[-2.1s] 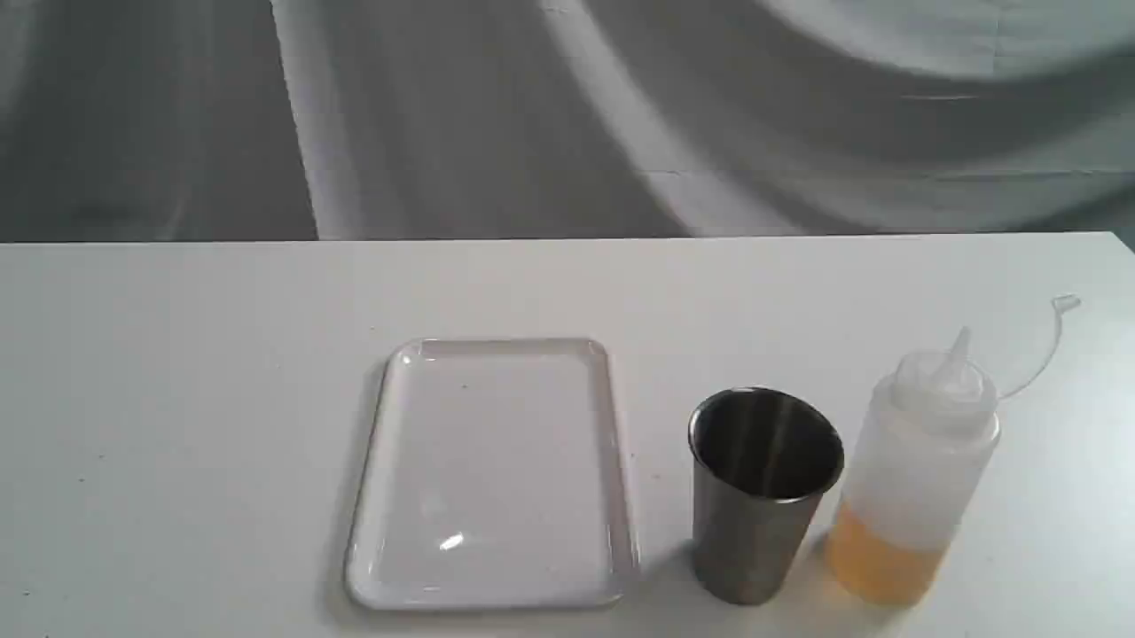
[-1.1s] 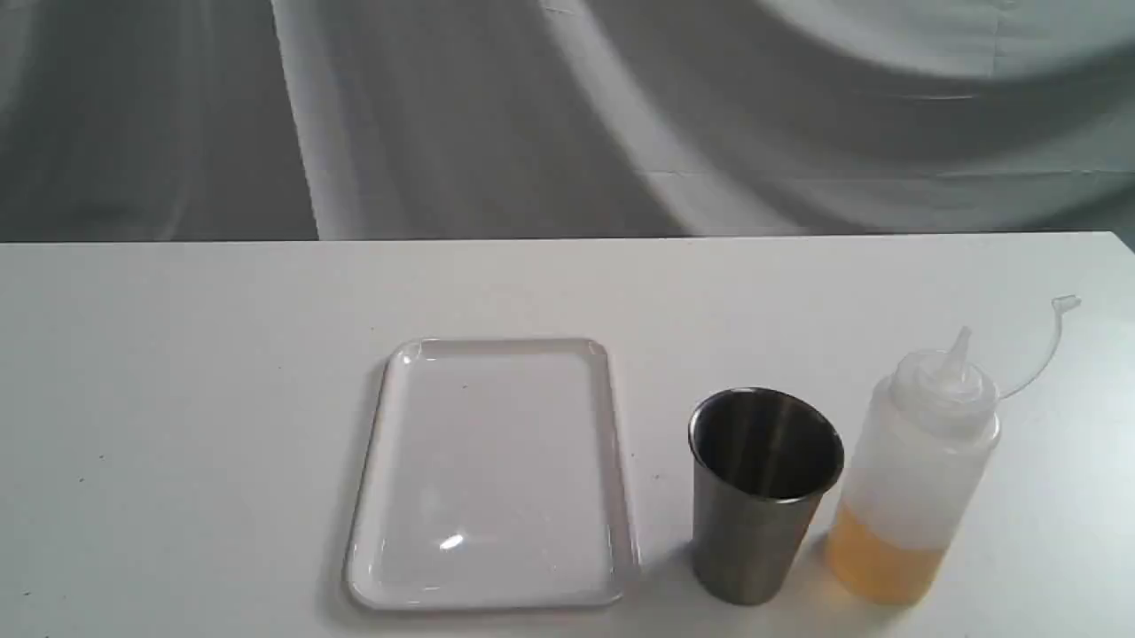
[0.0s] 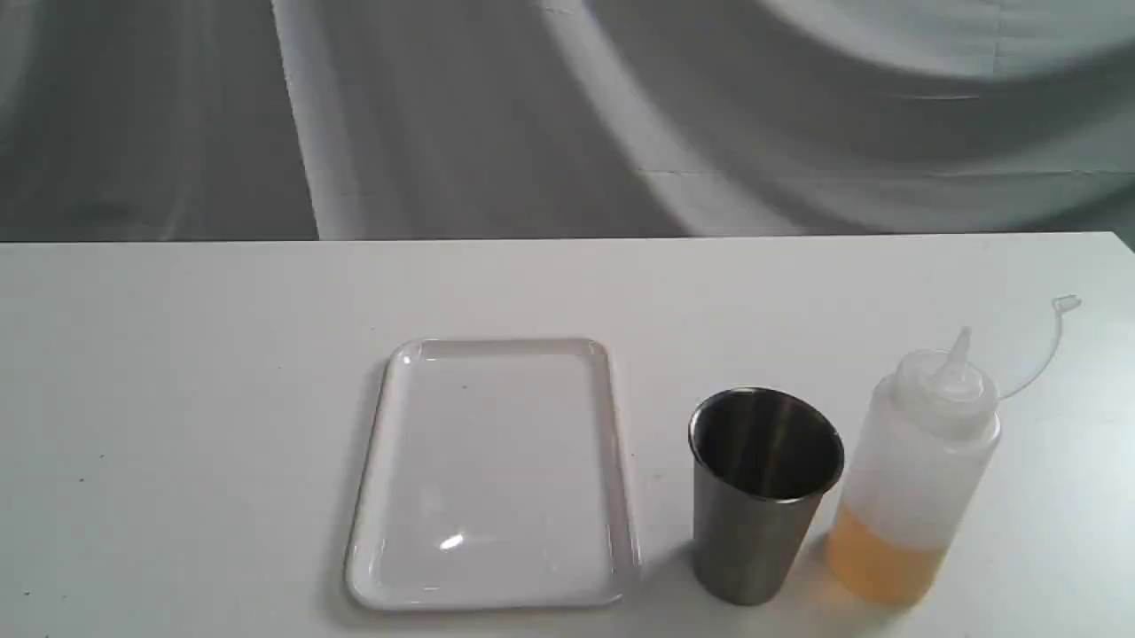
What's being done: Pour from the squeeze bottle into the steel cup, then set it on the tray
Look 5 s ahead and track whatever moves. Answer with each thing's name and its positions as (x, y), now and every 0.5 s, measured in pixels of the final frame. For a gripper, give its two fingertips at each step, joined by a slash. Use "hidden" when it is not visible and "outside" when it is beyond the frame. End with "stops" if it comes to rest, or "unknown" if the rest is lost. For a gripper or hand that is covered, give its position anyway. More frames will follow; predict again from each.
robot's right gripper: outside (1055, 536)/(1055, 536) (1014, 572)/(1014, 572) (1002, 557)/(1002, 557) (986, 575)/(992, 574) (890, 592)/(1032, 547) (891, 566)/(1037, 527) (904, 552)/(1055, 526) (895, 553)/(1042, 530) (848, 509)/(985, 494) (854, 493)/(992, 482)

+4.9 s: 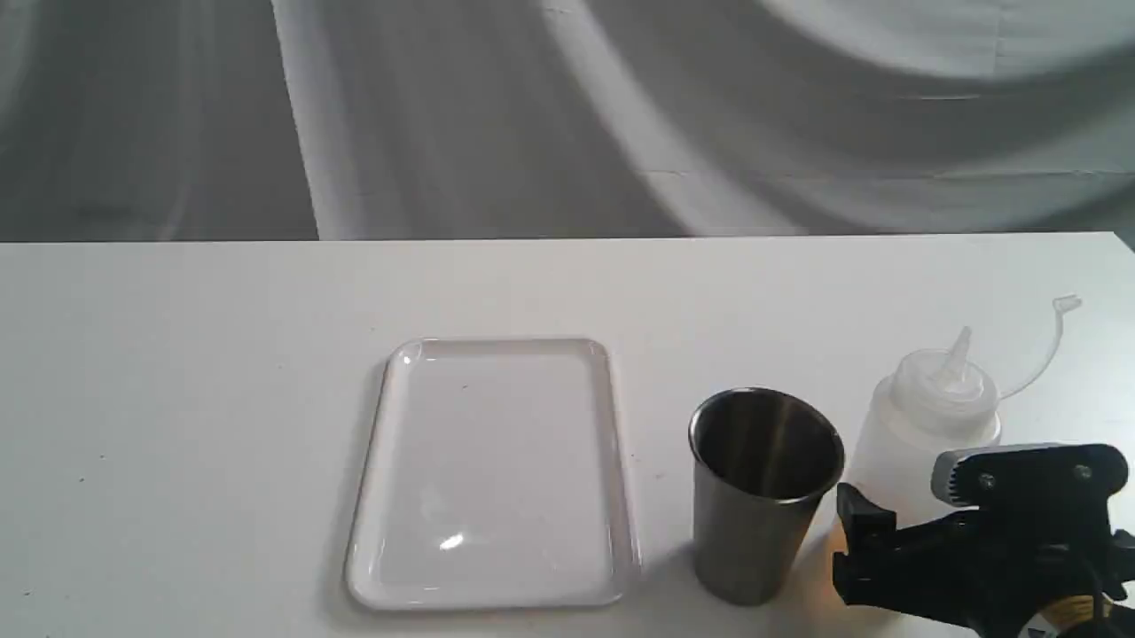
translucent squeeze bottle with amber liquid: (915, 475) (915, 474) (915, 472) (919, 471) (946, 450) (992, 324) (995, 152) (1027, 172) (1025, 174) (1027, 174) (1035, 158)
robot's right gripper: (854, 496)/(992, 485) (854, 494)/(990, 483) (835, 455)/(968, 447) (855, 453)/(962, 448) (864, 456)/(967, 447) (918, 360)/(1039, 347) (905, 139)/(1039, 94) (937, 195)/(1060, 145) (935, 197)/(1058, 141) (937, 208)/(1055, 138) (949, 184)/(1072, 105)

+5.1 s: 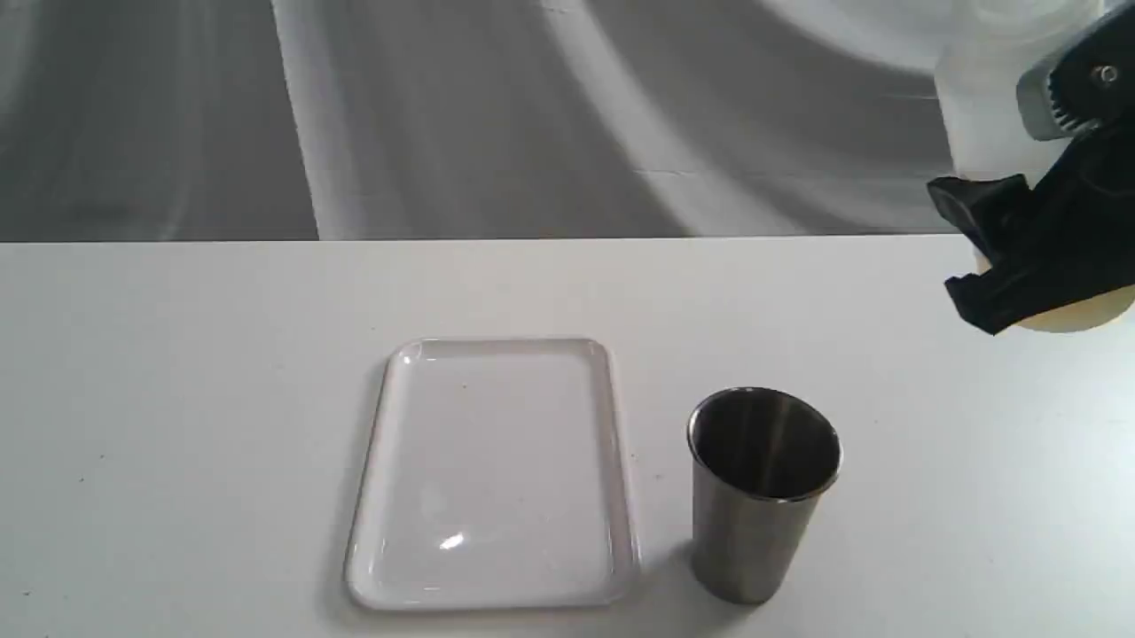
translucent squeeze bottle with amber liquid: (1036, 156) (990, 181) (972, 188) (967, 240) (962, 288) (961, 316) (970, 320) (982, 322) (989, 322) (984, 335) (978, 318)
robot's right gripper: (949, 183)/(1071, 101) (909, 228)/(1006, 130) (902, 239)/(984, 129) (898, 257)/(974, 147) (922, 325)/(982, 214) (935, 376)/(972, 263) (953, 375)/(970, 259) (989, 365)/(992, 249) (1012, 360)/(991, 247) (996, 390)/(967, 284) (1007, 375)/(973, 271)

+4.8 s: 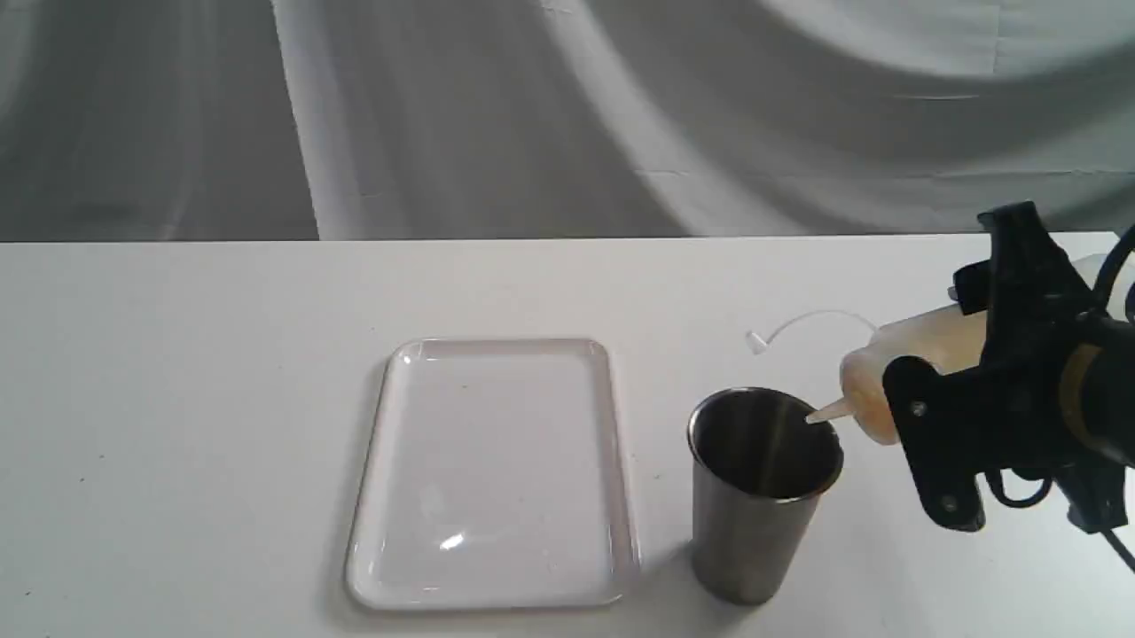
translucent squeeze bottle with amber liquid: (979, 353) (975, 266) (972, 271) (975, 268) (975, 268) (975, 268) (963, 272) (965, 273) (965, 273) (956, 265) (934, 245)
robot's right gripper: (998, 394)/(966, 289) (1001, 297)/(973, 191) (1002, 296)/(960, 195) (1007, 293)/(951, 200) (1008, 293)/(951, 200) (1008, 293)/(951, 200) (982, 302)/(948, 199) (991, 297)/(931, 207) (992, 295)/(930, 206) (979, 302)/(943, 199) (925, 307)/(981, 207)

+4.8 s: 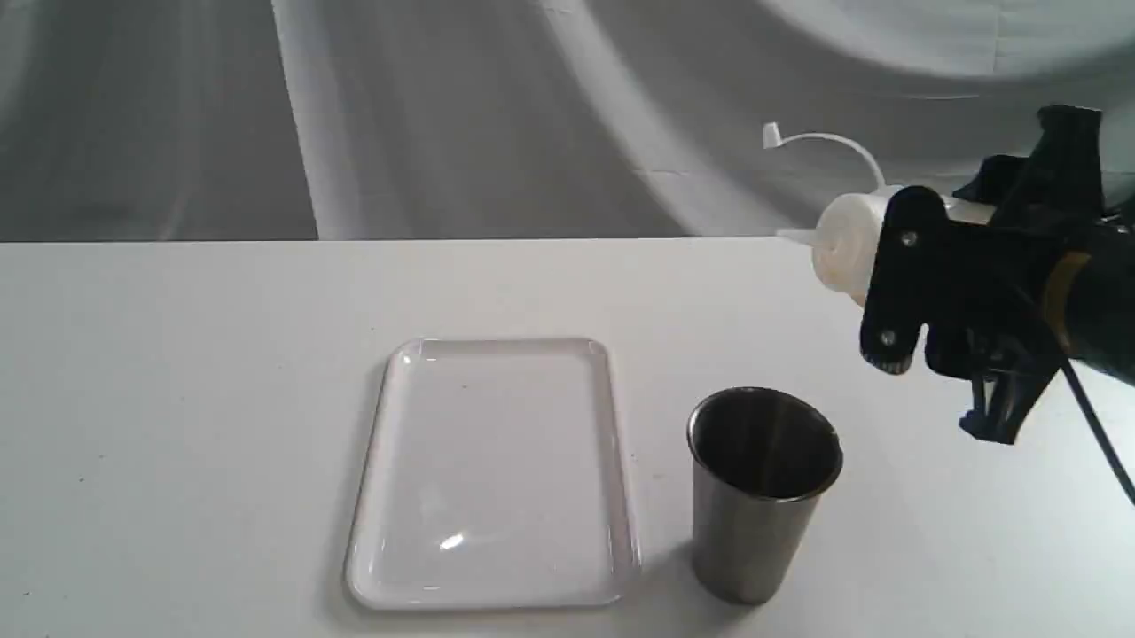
translucent squeeze bottle with amber liquid: (944, 253) (915, 227) (887, 201) (849, 171) (655, 128) (471, 245) (456, 335) (458, 343) (462, 352) (465, 362) (466, 368)
robot's right gripper: (942, 307)/(969, 197) (907, 300)/(998, 228) (953, 216)/(1072, 150) (761, 186)/(858, 134) (558, 139)/(640, 95) (413, 277)/(489, 233) (395, 356)/(461, 306) (407, 385)/(470, 338) (410, 396)/(472, 346) (419, 396)/(481, 347) (412, 402)/(488, 342)

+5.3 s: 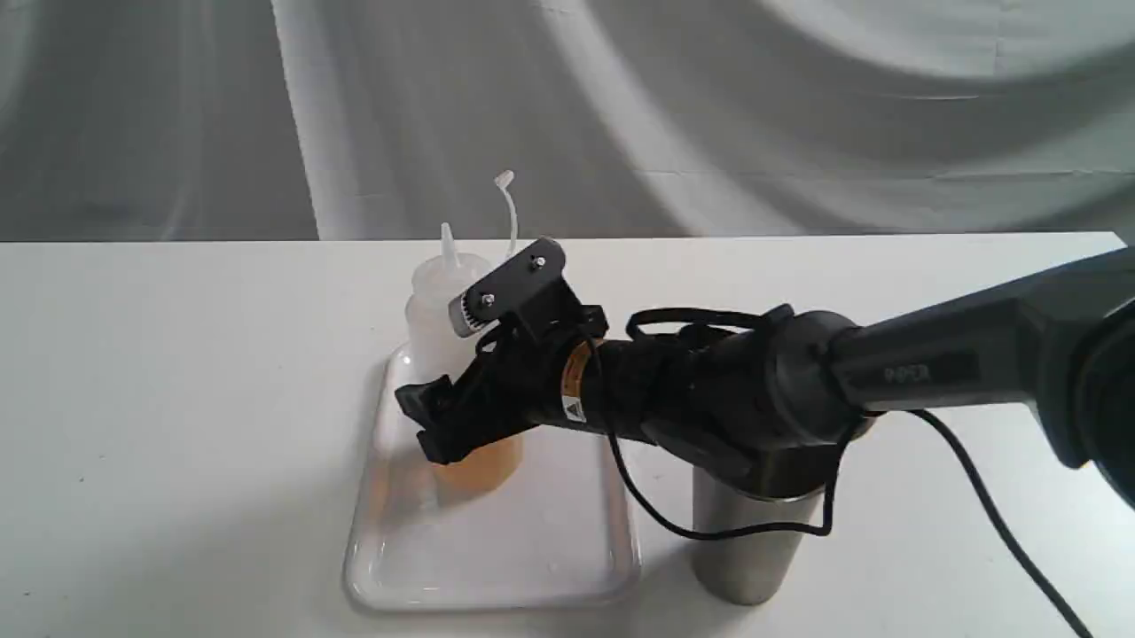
robot's right gripper: (410, 398)/(491, 339) (396, 345)/(495, 287) (397, 234)/(510, 183) (402, 100)/(531, 49) (732, 33)/(788, 11) (1020, 95)/(1061, 82) outside outside outside outside outside

